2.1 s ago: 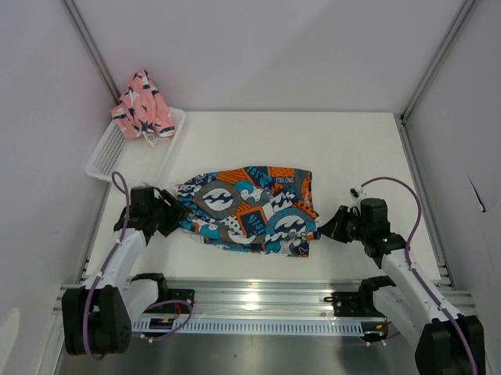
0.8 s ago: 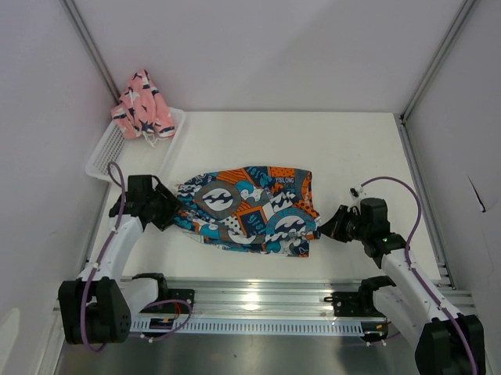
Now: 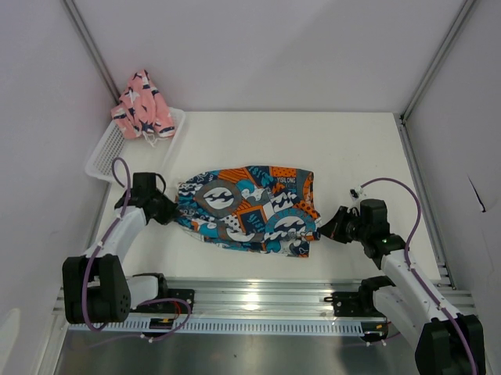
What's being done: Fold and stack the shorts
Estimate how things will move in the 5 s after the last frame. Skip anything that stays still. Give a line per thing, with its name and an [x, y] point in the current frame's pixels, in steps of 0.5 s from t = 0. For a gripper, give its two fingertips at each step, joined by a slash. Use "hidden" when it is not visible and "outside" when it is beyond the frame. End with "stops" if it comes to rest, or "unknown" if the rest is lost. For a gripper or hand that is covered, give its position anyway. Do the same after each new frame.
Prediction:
teal and orange patterned shorts: [250, 210] [240, 212] [241, 213] [243, 214] [224, 206] [232, 154] [200, 246] [231, 239] [235, 230] [241, 203] [243, 201]
robot's left gripper: [179, 214]/[179, 214] [171, 187]/[171, 187] [152, 146]/[152, 146] [117, 171]/[117, 171] [137, 118]/[137, 118] [98, 136]/[98, 136] [64, 180]/[64, 180] [173, 162]/[173, 162] [202, 152]/[202, 152] [215, 125]/[216, 123] [206, 110]/[219, 95]
robot's right gripper: [319, 230]/[319, 230] [318, 203]/[318, 203] [334, 157]/[334, 157] [396, 199]/[396, 199] [354, 133]/[354, 133] [388, 156]/[388, 156] [423, 203]/[423, 203] [336, 179]/[336, 179] [336, 179]/[336, 179] [343, 159]/[343, 159] [349, 134]/[360, 148]

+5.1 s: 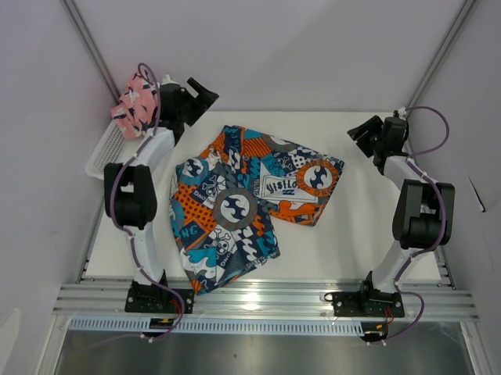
robot's left gripper: [203, 112]/[217, 96] [190, 139]/[207, 124] [202, 167]/[222, 157] [219, 199]/[239, 190] [227, 208]/[247, 200] [202, 187]/[222, 175] [171, 186]/[190, 170] [163, 189]/[182, 173] [161, 189]/[181, 173] [161, 190]/[180, 174] [171, 203]/[188, 187]
robot's right gripper: [349, 133]/[356, 142] [301, 128]/[301, 128] [287, 140]/[287, 140] [288, 143]/[288, 143] [310, 125]/[310, 127] [277, 140]/[286, 145] [222, 228]/[237, 221] [199, 274]/[214, 261] [195, 281]/[207, 271] [199, 285]/[199, 285] [253, 283]/[253, 283]

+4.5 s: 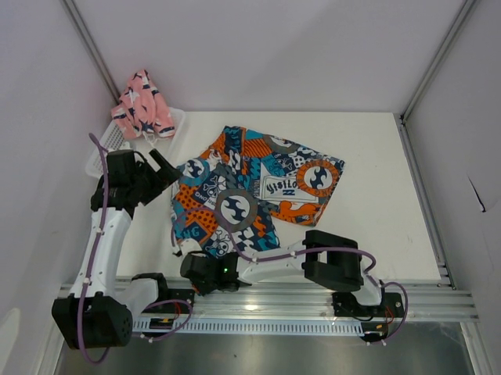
teal and orange patterned shorts: [244, 202] [253, 201] [262, 200] [267, 200] [267, 201] [264, 205] [262, 204] [266, 194] [271, 184] [270, 179] [268, 174]
robot's left gripper: [161, 191]/[181, 174] [172, 203]/[189, 188] [182, 205]/[194, 193] [193, 207]/[202, 198] [196, 201]/[196, 201] [189, 216]/[189, 216] [178, 222]/[178, 222] [183, 211]/[183, 211] [186, 189]/[186, 189] [188, 174]/[188, 174] [190, 166]/[190, 166]
robot's right gripper: [200, 285]/[200, 285] [255, 284]/[255, 284] [278, 296]/[278, 296] [280, 294]/[280, 294] [281, 294]/[281, 294] [282, 286]/[282, 286] [305, 239]/[305, 239] [323, 185]/[323, 185] [326, 150]/[326, 150] [321, 128]/[321, 128] [316, 116]/[316, 116]

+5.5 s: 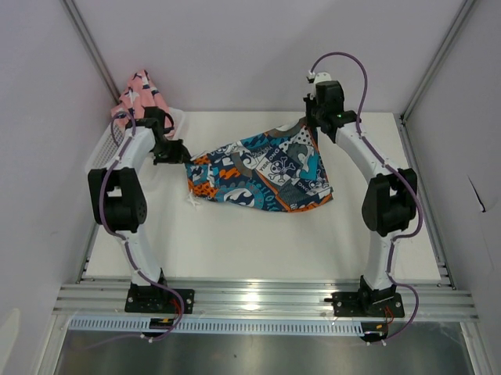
teal and orange patterned shorts: [266, 170] [268, 170] [268, 168] [270, 166] [270, 166] [270, 166] [275, 167] [283, 167] stops
robot's left gripper: [192, 163]/[192, 163] [195, 163]/[195, 163] [192, 161]/[194, 152] [187, 158]/[193, 141] [191, 156]/[205, 136] [206, 151]/[225, 137] [206, 148]/[226, 137] [209, 152]/[230, 142] [212, 151]/[233, 142] [213, 145]/[230, 139] [224, 148]/[233, 144]
robot's right gripper: [311, 117]/[311, 117] [309, 118]/[309, 118] [310, 121]/[310, 121] [305, 118]/[323, 118] [305, 121]/[326, 123] [311, 148]/[331, 153] [309, 158]/[325, 160] [323, 163]/[323, 163] [333, 163]/[349, 164] [286, 146]/[302, 145] [244, 164]/[253, 164]

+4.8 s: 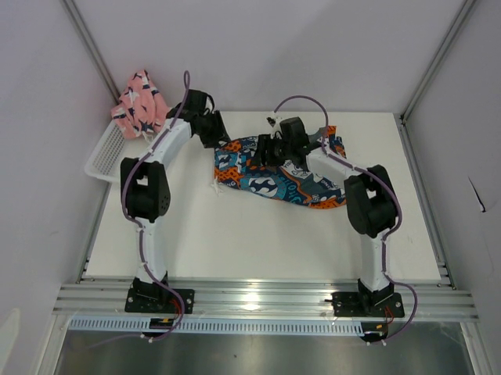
teal and orange patterned shorts: [287, 167] [287, 167] [286, 169] [280, 173] [278, 176] [279, 176] [279, 176] [279, 176] [281, 176] [288, 175] [293, 174]
robot's left gripper: [221, 146]/[230, 142] [231, 146]/[238, 142] [236, 160]/[238, 159] [231, 166]/[232, 165] [219, 174]/[229, 167] [207, 194]/[221, 186] [203, 205]/[222, 194] [213, 204]/[231, 193] [217, 202]/[233, 191] [203, 206]/[221, 193] [188, 210]/[204, 194]
robot's right gripper: [251, 164]/[261, 163] [235, 170]/[239, 172] [235, 189]/[237, 189] [236, 200]/[237, 201] [238, 212]/[241, 212] [238, 209]/[241, 210] [237, 195]/[241, 196] [241, 190]/[245, 191] [242, 190]/[245, 191] [244, 194]/[259, 194] [231, 213]/[251, 199]

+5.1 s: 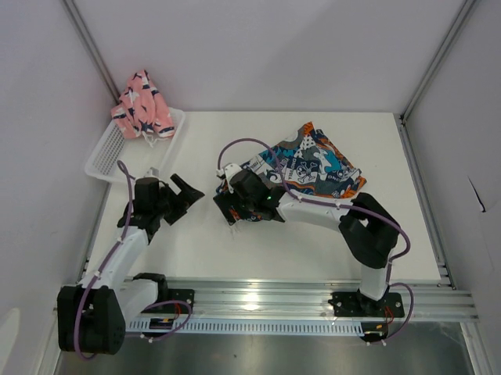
teal and orange patterned shorts: [294, 173] [294, 173] [294, 173] [294, 173] [295, 173] [296, 173] [296, 173] [295, 174] [297, 173] [289, 177] [282, 180]
robot's left gripper: [186, 210]/[202, 194] [184, 210]/[200, 194] [185, 215]/[201, 199] [202, 216]/[218, 203] [221, 205]/[235, 191] [233, 203]/[244, 187] [240, 199]/[246, 184] [240, 198]/[243, 192] [241, 192]/[241, 191] [234, 193]/[235, 192] [216, 194]/[217, 193]
robot's right gripper: [227, 214]/[246, 199] [231, 215]/[250, 199] [235, 210]/[245, 203] [238, 205]/[246, 202] [241, 204]/[248, 203] [241, 205]/[248, 204] [240, 205]/[247, 204] [236, 208]/[246, 205] [240, 211]/[254, 206] [257, 195]/[259, 195] [275, 197]/[283, 198]

